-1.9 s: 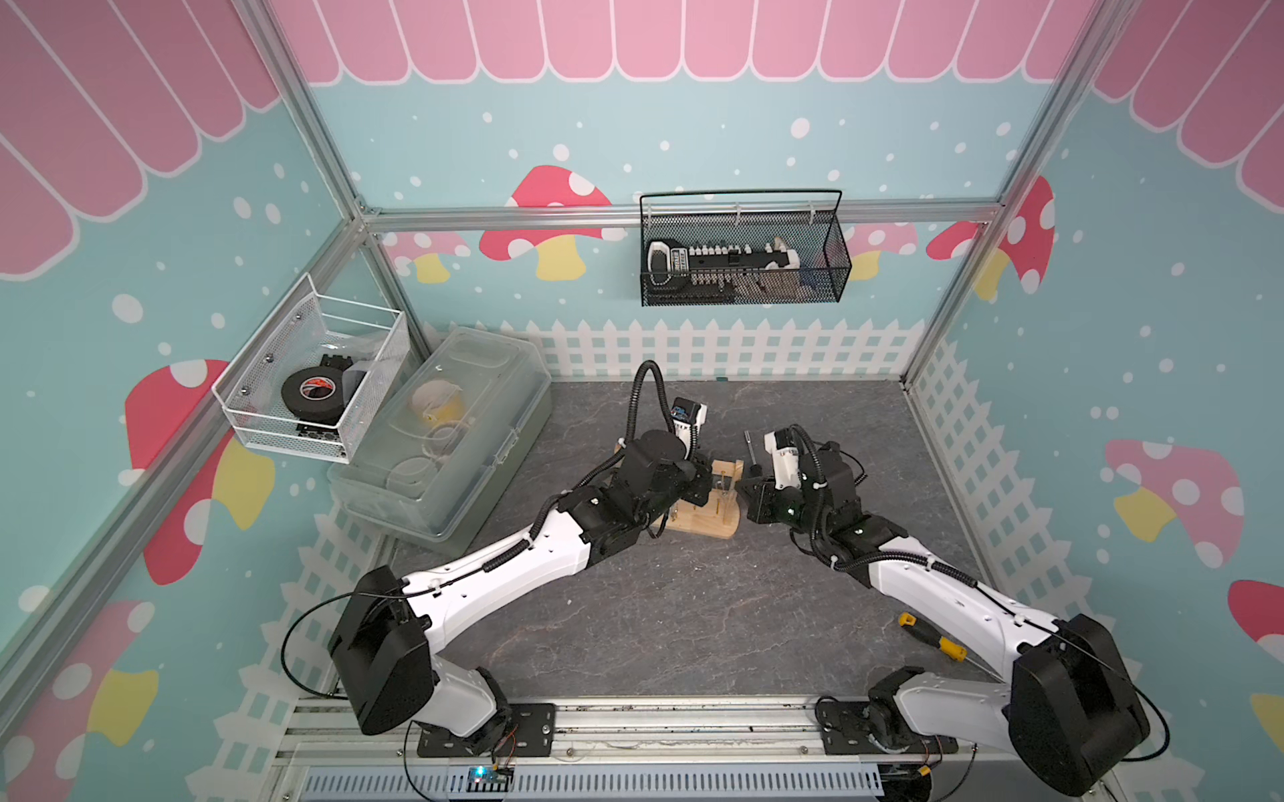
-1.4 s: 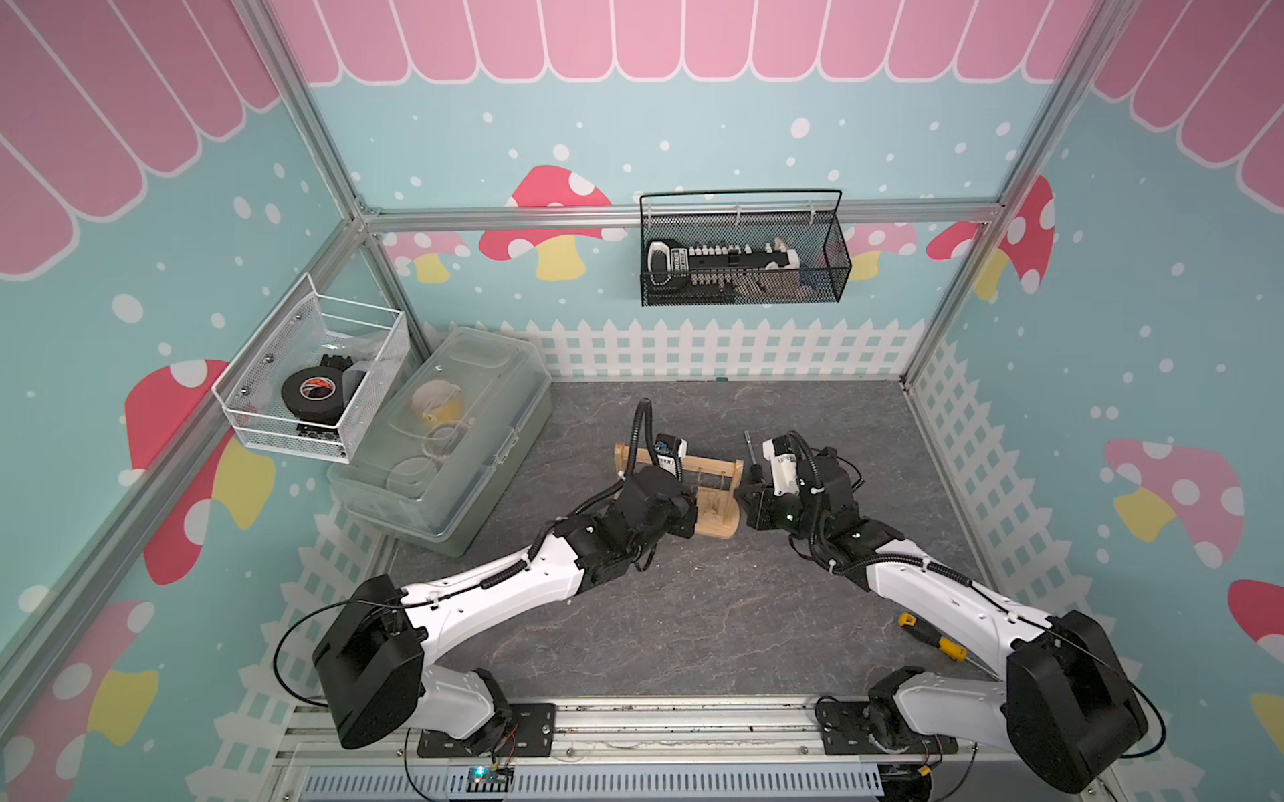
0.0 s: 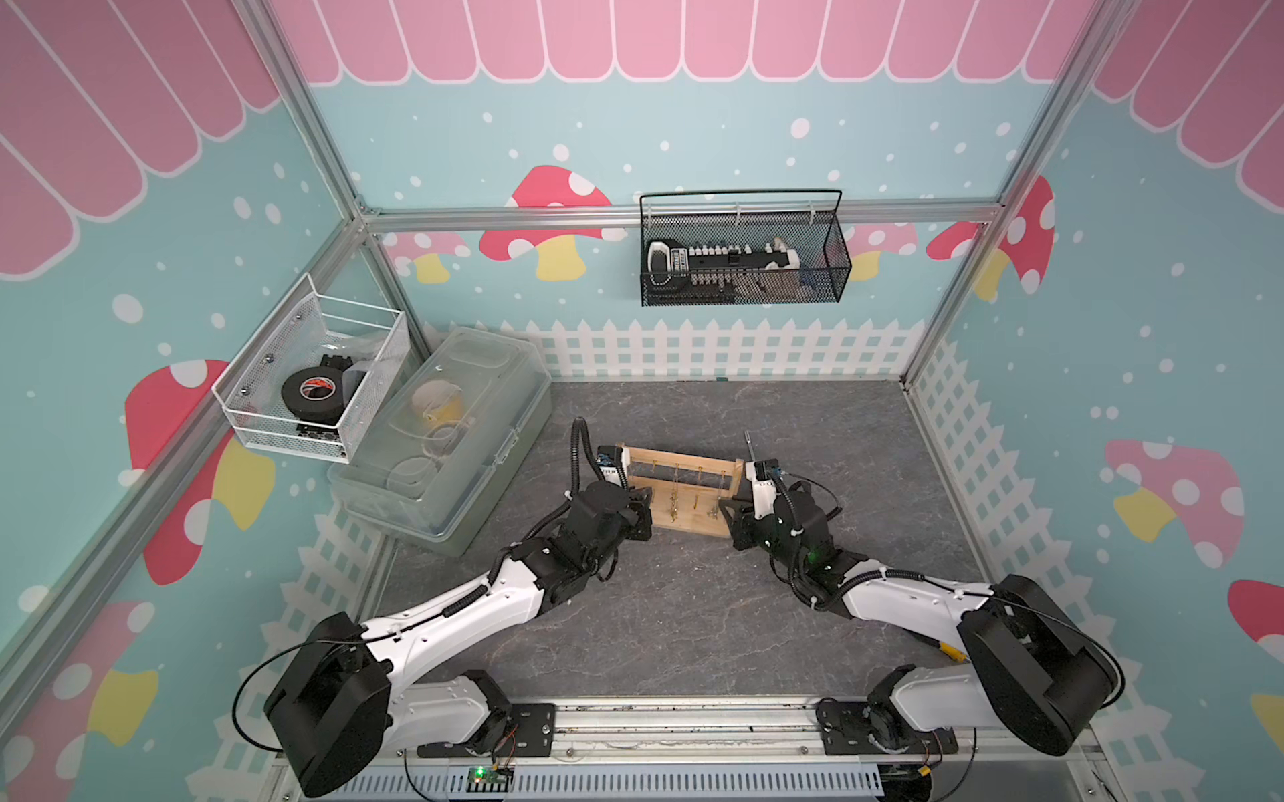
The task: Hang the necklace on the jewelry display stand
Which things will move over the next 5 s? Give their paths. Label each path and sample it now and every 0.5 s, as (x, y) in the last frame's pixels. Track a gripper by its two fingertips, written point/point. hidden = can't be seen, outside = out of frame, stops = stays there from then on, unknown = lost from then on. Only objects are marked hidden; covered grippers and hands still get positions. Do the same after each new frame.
robot's left gripper: (637, 490)/(651, 491) (637, 493)/(651, 494) (629, 493)/(645, 494) (628, 499)/(644, 500) (627, 501)/(643, 502) (617, 499)/(633, 500) (607, 502)/(624, 502) stops
robot's right gripper: (721, 502)/(732, 500) (726, 498)/(739, 496) (730, 486)/(740, 485) (723, 490)/(730, 489) (726, 496)/(734, 494) (714, 504)/(721, 502) (713, 492)/(720, 490) (713, 485)/(719, 484) stops

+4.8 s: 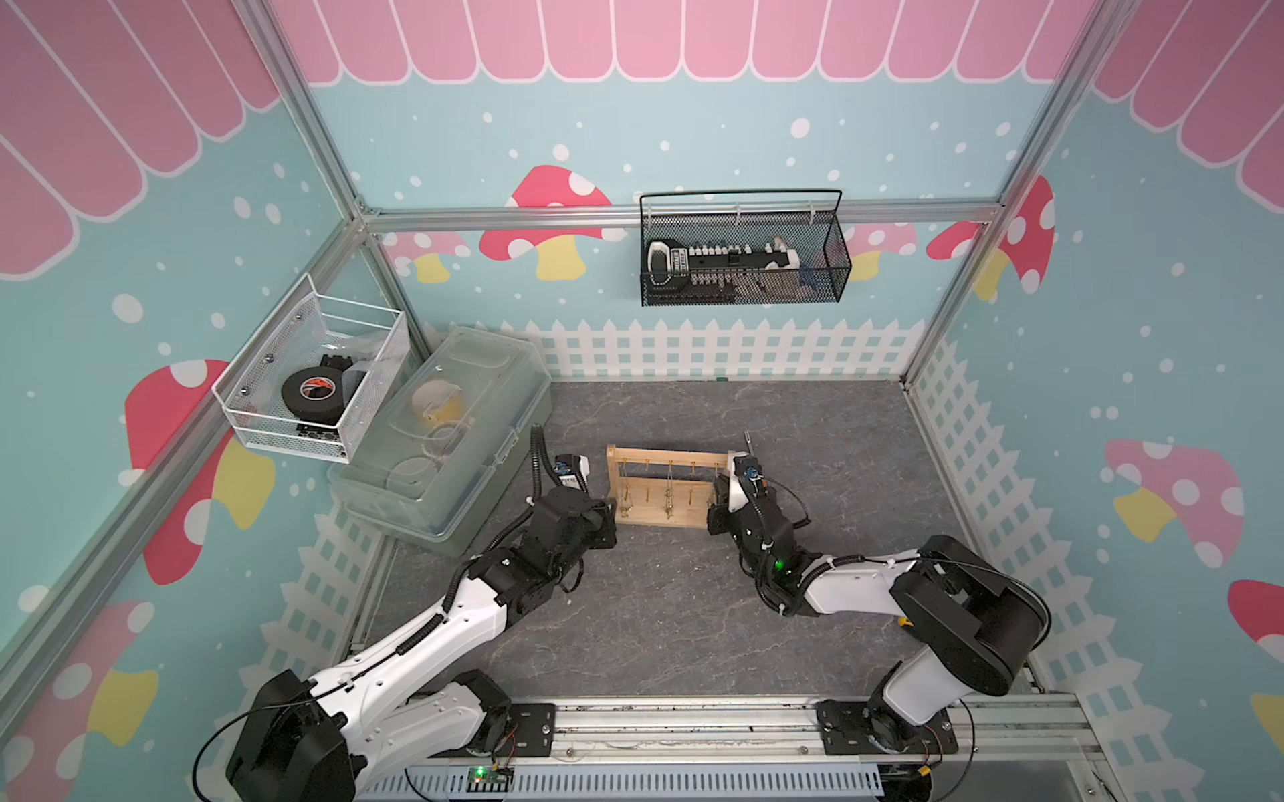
robot's right gripper: (715, 478)/(718, 477) (716, 480)/(717, 479) (711, 491)/(712, 491) (711, 494)/(712, 493) (727, 488)/(728, 488) (725, 489)/(726, 489) (720, 492)/(721, 492) (718, 499)/(719, 498) (720, 495)/(721, 495) (718, 497)/(725, 496) (729, 497)/(752, 495)

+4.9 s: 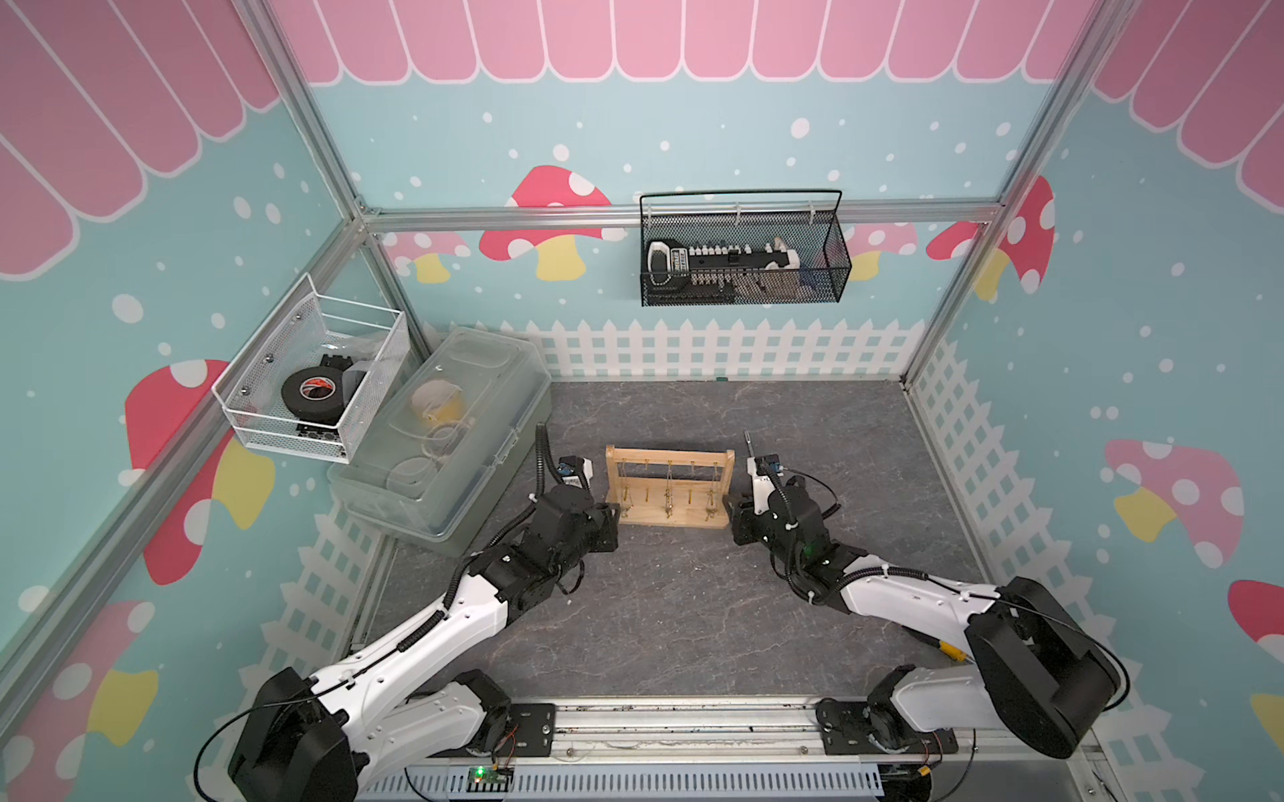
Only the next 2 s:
robot's left gripper: (601, 509)/(619, 508) (552, 488)/(604, 479) (478, 487)/(530, 471) (476, 502)/(527, 492) (495, 488)/(542, 482)
robot's right gripper: (724, 498)/(741, 495) (760, 487)/(808, 486) (825, 481)/(879, 486) (857, 503)/(911, 513) (845, 491)/(896, 498)

